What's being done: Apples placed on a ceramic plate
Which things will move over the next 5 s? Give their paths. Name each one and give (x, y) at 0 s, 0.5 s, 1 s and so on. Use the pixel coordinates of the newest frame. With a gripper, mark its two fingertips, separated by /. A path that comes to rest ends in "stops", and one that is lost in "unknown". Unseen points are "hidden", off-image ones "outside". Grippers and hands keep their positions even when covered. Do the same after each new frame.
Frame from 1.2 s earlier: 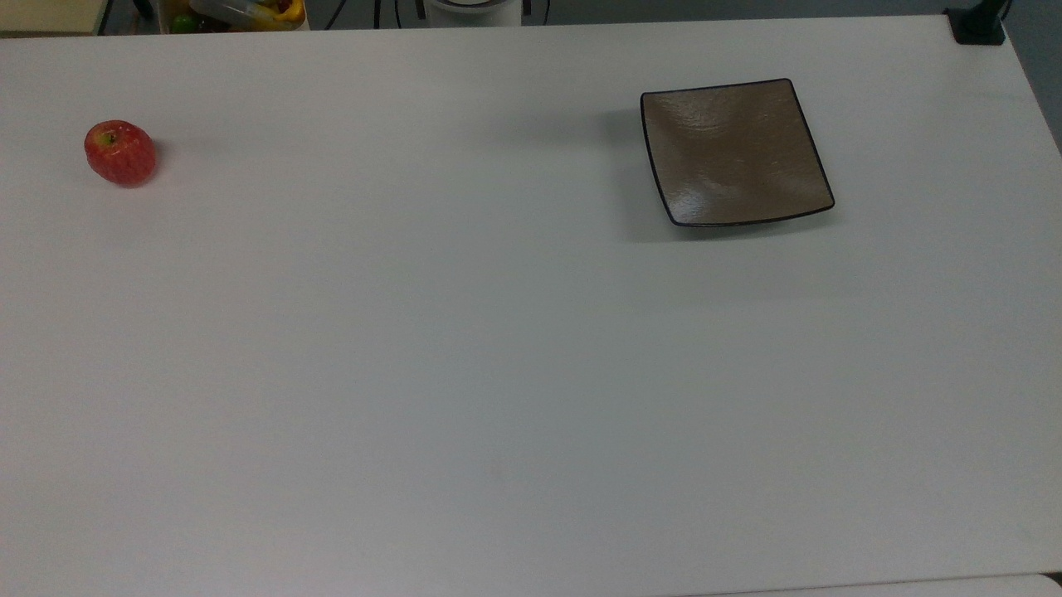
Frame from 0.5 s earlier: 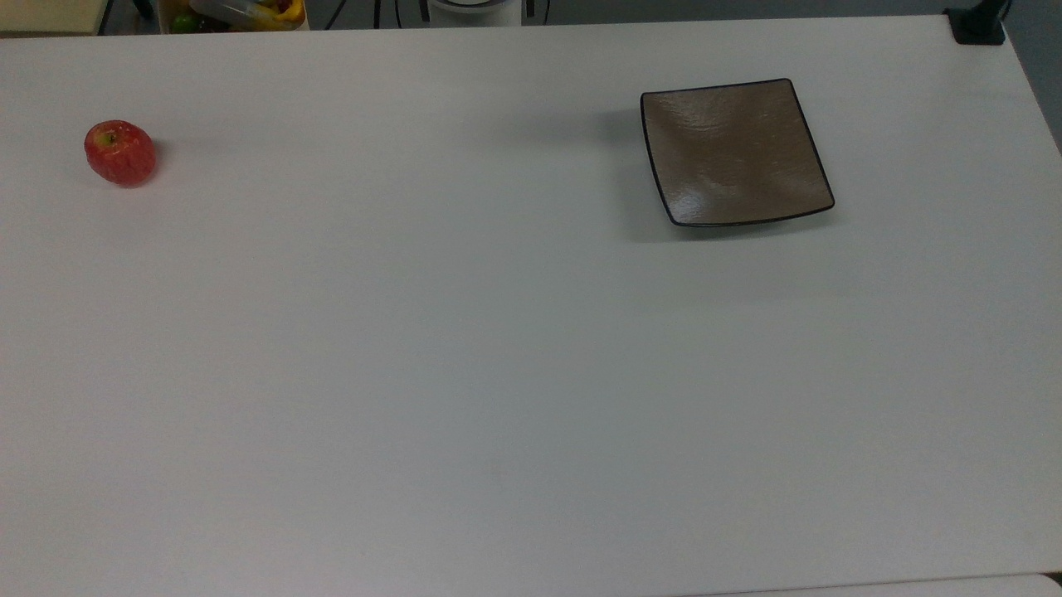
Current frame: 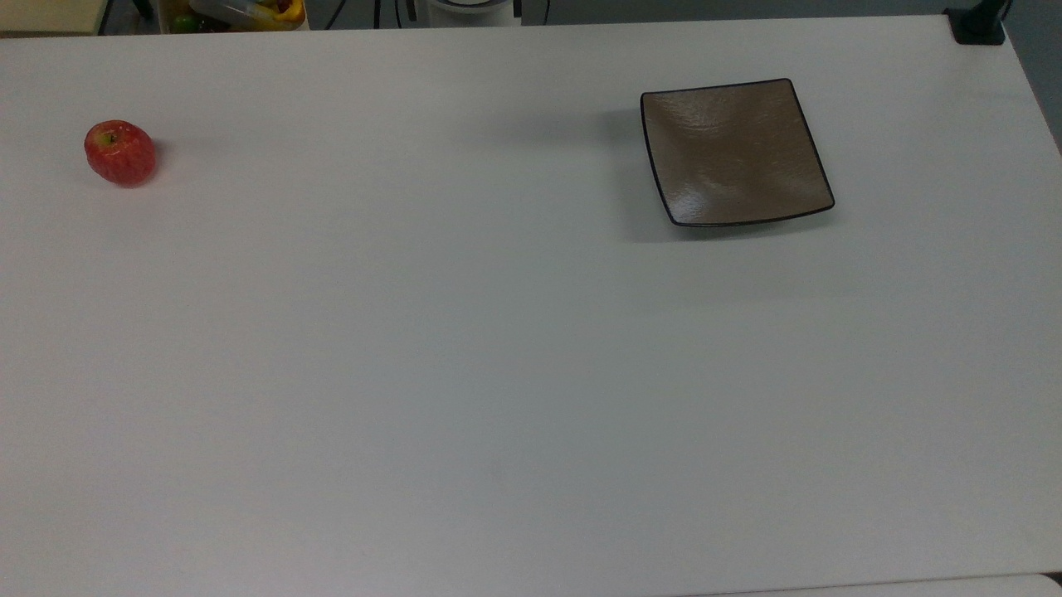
red apple: (119, 153) (119, 153) (119, 153) (119, 153) (119, 153) (119, 153) (122, 152) (127, 149) (134, 112) (222, 21) (423, 1)
gripper: (417, 17)/(512, 14) (367, 21)/(458, 2) (275, 25)/(366, 7) (106, 54)/(199, 47) (67, 105)/(151, 101) (78, 139)/(156, 134) (84, 156)/(159, 149) (97, 161)/(158, 154) (101, 127)/(166, 119) (191, 32)/(263, 17) (385, 3)/outside

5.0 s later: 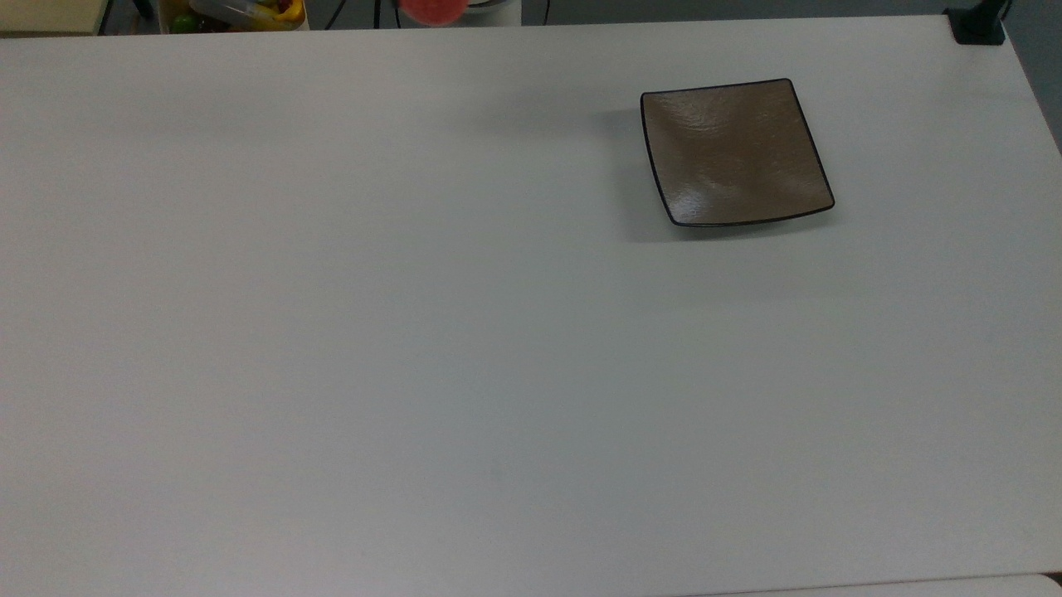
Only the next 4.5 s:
red apple: (433, 0) (651, 18) (748, 94) (758, 149) (751, 157) stops
gripper: (397, 3)/outside (616, 28)/(680, 14) (724, 108)/(782, 99) (726, 162)/(778, 157) (723, 166)/(774, 160) (718, 167)/(779, 160) (727, 113)/(798, 110) outside/(730, 1) outside/(585, 6) (421, 7)/(513, 3)

